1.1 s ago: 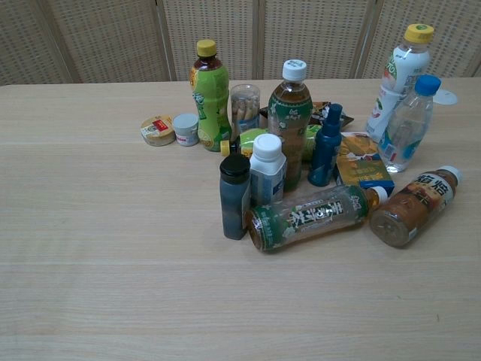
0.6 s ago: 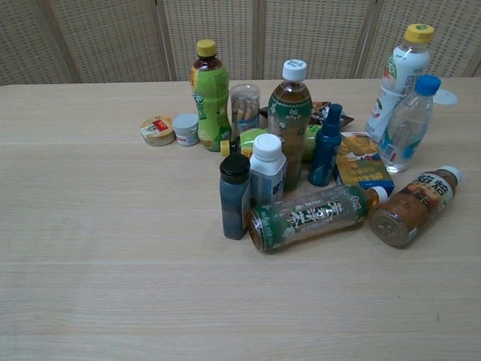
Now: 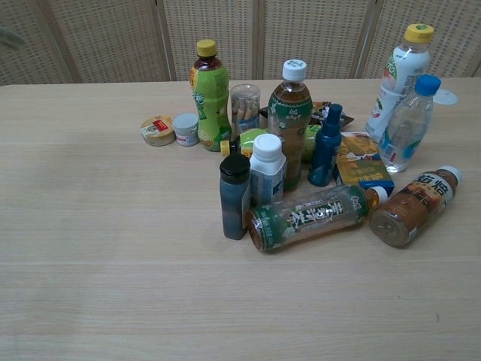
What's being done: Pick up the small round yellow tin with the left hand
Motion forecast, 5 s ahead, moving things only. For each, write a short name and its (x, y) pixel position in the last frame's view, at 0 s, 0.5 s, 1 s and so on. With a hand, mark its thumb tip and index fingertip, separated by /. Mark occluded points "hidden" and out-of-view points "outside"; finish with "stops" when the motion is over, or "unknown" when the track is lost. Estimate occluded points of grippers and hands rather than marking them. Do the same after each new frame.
left robot hand: (0, 94)/(24, 44) (88, 147)/(123, 92) (123, 166)/(155, 118) (131, 178)/(166, 130) (110, 166)/(148, 115) (135, 178)/(167, 131) (103, 203)/(152, 153) (105, 186)/(150, 134) (117, 179)/(156, 129) (111, 184)/(153, 136) (110, 177)/(149, 127)

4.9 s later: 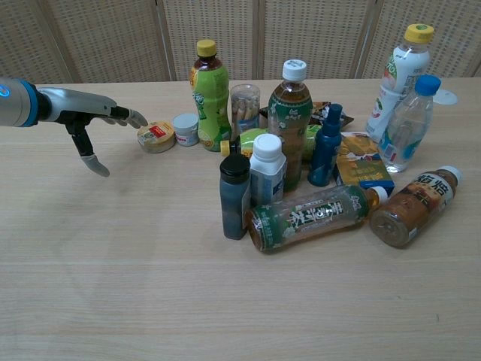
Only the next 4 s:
small round yellow tin: (156, 137) (158, 137) (141, 164) (133, 180) (133, 180) (133, 181) (131, 175) (128, 158) (115, 70)
left robot hand: (107, 175)/(147, 124) (123, 186)/(161, 141) (85, 217)/(140, 168) (77, 209)/(138, 149) (104, 204)/(152, 145) (120, 209)/(160, 159) (125, 201)/(157, 160) (126, 178)/(150, 143) (116, 95)/(136, 72)

